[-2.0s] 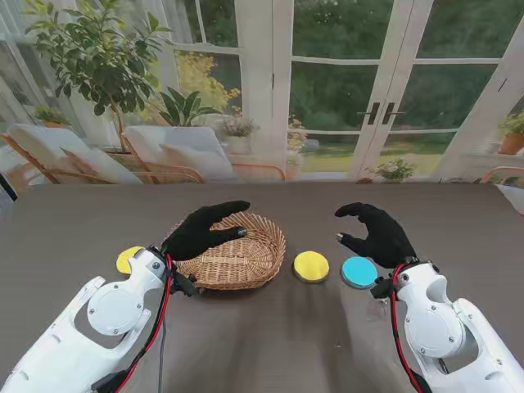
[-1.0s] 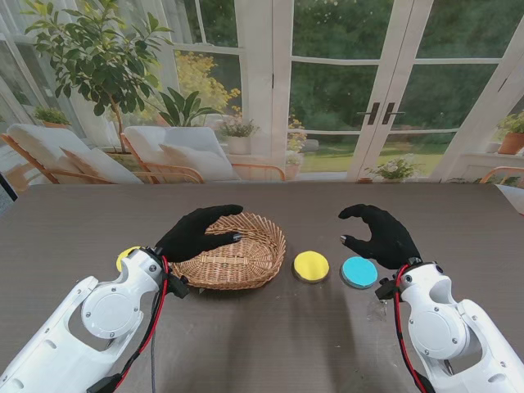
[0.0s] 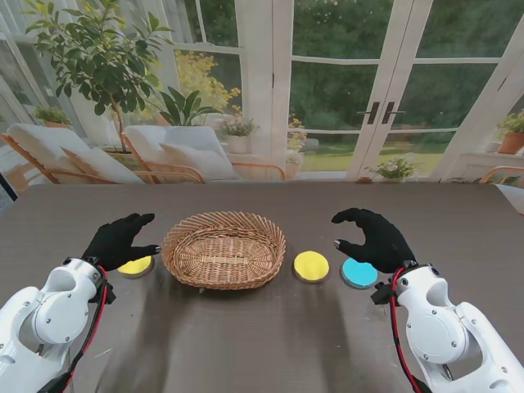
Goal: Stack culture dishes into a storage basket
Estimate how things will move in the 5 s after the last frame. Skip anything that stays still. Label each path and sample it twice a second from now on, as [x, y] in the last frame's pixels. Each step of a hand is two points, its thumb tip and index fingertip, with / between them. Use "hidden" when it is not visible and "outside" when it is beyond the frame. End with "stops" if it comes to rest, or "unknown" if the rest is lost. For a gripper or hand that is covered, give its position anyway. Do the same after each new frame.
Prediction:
yellow culture dish: [134, 262] [134, 262] [134, 262] [134, 262] [134, 262] [134, 262] [134, 262] [134, 263] [131, 263] [129, 264] [124, 269]
left hand: [160, 249]/[155, 216] [151, 259]/[146, 226] [150, 267]/[146, 233] [150, 269]/[148, 236] [149, 271]/[147, 236] [150, 270]/[151, 237] [152, 272]/[152, 239] [149, 274]/[153, 243] [145, 276]/[152, 245] [144, 277]/[150, 249] [138, 282]/[144, 255]
right hand: [335, 243]/[332, 220] [332, 246]/[329, 223] [331, 247]/[327, 225] [330, 248]/[326, 226] [329, 248]/[326, 227] [329, 249]/[325, 228] [329, 250]/[325, 229] stops

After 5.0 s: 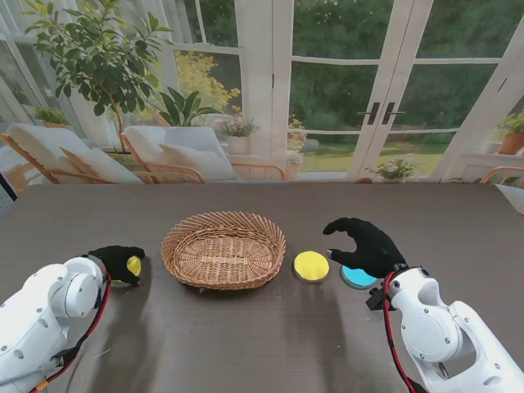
yellow culture dish: [124, 269] [120, 260] [136, 246] [171, 245] [211, 258] [251, 278] [273, 296] [282, 309] [283, 313] [293, 317] [292, 315]
left hand: [138, 282]/[144, 255] [134, 274]/[141, 246] [149, 265]/[160, 234] [181, 264]/[198, 233] [218, 279]/[239, 247] [253, 300]/[279, 269] [274, 321]/[301, 293] [282, 333]/[309, 307] [283, 337]/[310, 312] [293, 341]/[320, 317] [292, 339]/[318, 316]
right hand: [327, 253]/[323, 233] [327, 253]/[323, 233] [328, 252]/[325, 231] [332, 249]/[329, 229] [334, 248]/[330, 228] [335, 247]/[332, 227] [337, 245]/[334, 225] stops

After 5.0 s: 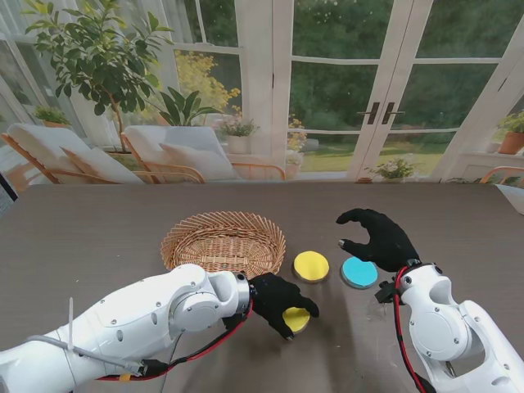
yellow culture dish: [292, 315] [289, 318] [287, 320] [281, 323] [277, 325] stops
left hand: [292, 339]/[318, 316] [290, 341]/[314, 318] [288, 343]/[313, 322] [290, 336]/[311, 319] [288, 326]/[308, 311] [282, 310]/[304, 293] [277, 285]/[293, 262] [259, 256]/[268, 227] [238, 243]/[243, 212] [225, 238]/[226, 208] [217, 237]/[217, 209]
right hand: [339, 242]/[337, 222] [339, 242]/[337, 222] [340, 242]/[337, 222] [340, 242]/[337, 221] [340, 241]/[338, 221] [341, 241]/[338, 220] [340, 241]/[338, 221] [336, 245]/[333, 224] [328, 251]/[324, 229] [317, 261]/[312, 233] [310, 273]/[302, 237]

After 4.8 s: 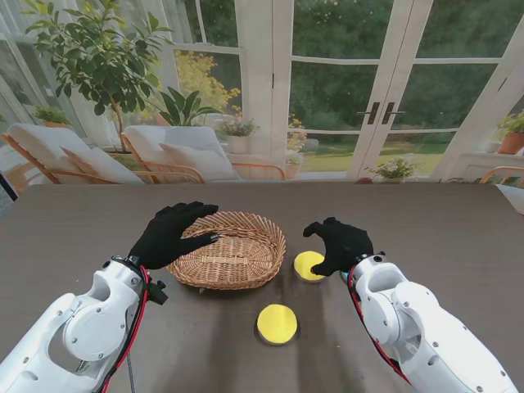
yellow culture dish: [311, 267] [311, 267] [311, 267] [311, 267] [311, 267] [311, 267] [312, 267] [314, 267] [317, 266] [322, 267] [306, 282]
left hand: [218, 237]/[218, 208] [215, 238]/[215, 210] [216, 238]/[216, 212] [217, 240]/[217, 214] [218, 241]/[218, 216] [218, 242]/[218, 218] [219, 243]/[219, 220] [218, 243]/[218, 221] [217, 243]/[217, 221] stops
right hand: [312, 270]/[304, 235] [307, 277]/[300, 240] [305, 283]/[300, 245] [307, 287]/[301, 248] [306, 288]/[301, 250] [306, 289]/[301, 251] [306, 288]/[301, 251] [307, 287]/[302, 251] [311, 285]/[305, 250] [316, 286]/[309, 250] [303, 305]/[291, 266]

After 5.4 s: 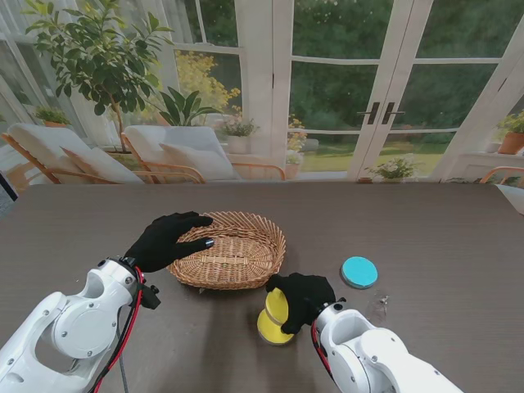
yellow culture dish: [285, 307] [279, 319] stops
right hand: [283, 331]/[268, 290] [278, 342]/[260, 302] [277, 345]/[259, 306] [277, 346]/[259, 307] [276, 347]/[258, 307] [275, 347]/[258, 306] [273, 347]/[258, 306] [272, 346]/[257, 304] [272, 342]/[260, 300] [275, 330]/[268, 290] [289, 306]/[289, 271]

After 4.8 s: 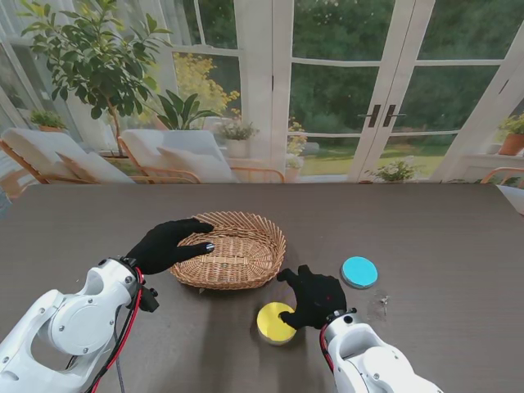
blue culture dish: [359, 273] [359, 273] [359, 273] [359, 273] [359, 273] [359, 273] [359, 273] [359, 271] [362, 272] [345, 272] [322, 277]
right hand: [279, 315]/[278, 278] [305, 290]/[309, 259] [332, 274]/[337, 244] [349, 287]/[347, 248] [348, 287]/[346, 250] [349, 289]/[346, 253] [349, 290]/[346, 255] [349, 287]/[346, 253] [351, 287]/[349, 255] [339, 291]/[330, 256] [318, 297]/[304, 262]

